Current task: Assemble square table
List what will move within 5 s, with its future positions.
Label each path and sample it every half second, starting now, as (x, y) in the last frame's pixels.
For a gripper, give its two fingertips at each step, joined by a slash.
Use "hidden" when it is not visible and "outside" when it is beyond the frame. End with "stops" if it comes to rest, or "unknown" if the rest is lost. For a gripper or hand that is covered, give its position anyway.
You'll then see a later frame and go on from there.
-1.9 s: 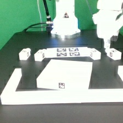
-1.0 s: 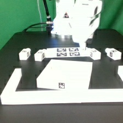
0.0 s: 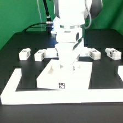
white square tabletop: (66, 74) (63, 74) (62, 74) (74, 76) (84, 77) (99, 79) stops
gripper: (72, 70)/(76, 64) (74, 67)/(74, 67) (74, 68)/(74, 67) (83, 68)/(84, 67) (87, 68)/(87, 67) (99, 70)/(98, 69) (99, 71)/(98, 67) (101, 73)/(97, 66) (101, 73)/(97, 65) (111, 56)/(114, 50) (117, 50)/outside

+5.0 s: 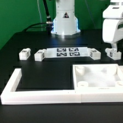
white table leg: (114, 54) (114, 54) (114, 54) (114, 54) (114, 54) (114, 54) (114, 54) (114, 51) (114, 46) (115, 41) (118, 39)
gripper: (117, 50)/outside (122, 49)/outside (115, 51)/outside (112, 50)/outside (113, 53)/outside (112, 52)/outside (115, 52)/(120, 51) (115, 52)/(120, 51) (110, 38)/(117, 37) (113, 42)/(120, 40) (116, 32)/outside

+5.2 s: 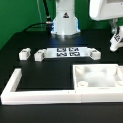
white table leg: (119, 37) (122, 50) (122, 57) (122, 64) (121, 67) (121, 70) (122, 71) stops
gripper: (117, 33)/outside (121, 43)/outside (115, 47)/outside (122, 59)/outside (121, 61)/outside (117, 64)/outside (119, 66)/outside (114, 67)/outside (113, 67)/outside (115, 68)/outside (118, 66)/outside

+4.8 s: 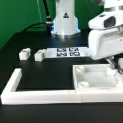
gripper: (117, 68)/outside (115, 68)/outside (118, 70)/outside (119, 69)/outside (117, 69)/outside (119, 68)/outside (119, 67)/outside (116, 68)/outside (115, 69)/outside (119, 68)/outside outside

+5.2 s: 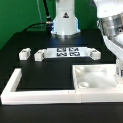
gripper: outside (119, 67)/outside (116, 68)/outside (115, 69)/outside (120, 68)/outside outside (122, 68)/outside (117, 69)/outside (110, 71)/outside (116, 70)/outside (120, 69)/outside

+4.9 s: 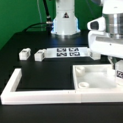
gripper: (118, 69)/outside (121, 69)/outside (114, 69)/outside (114, 72)/outside (118, 71)/outside (119, 70)/outside (122, 70)/outside (116, 69)/outside (114, 72)/outside (116, 74)/outside (119, 73)/outside

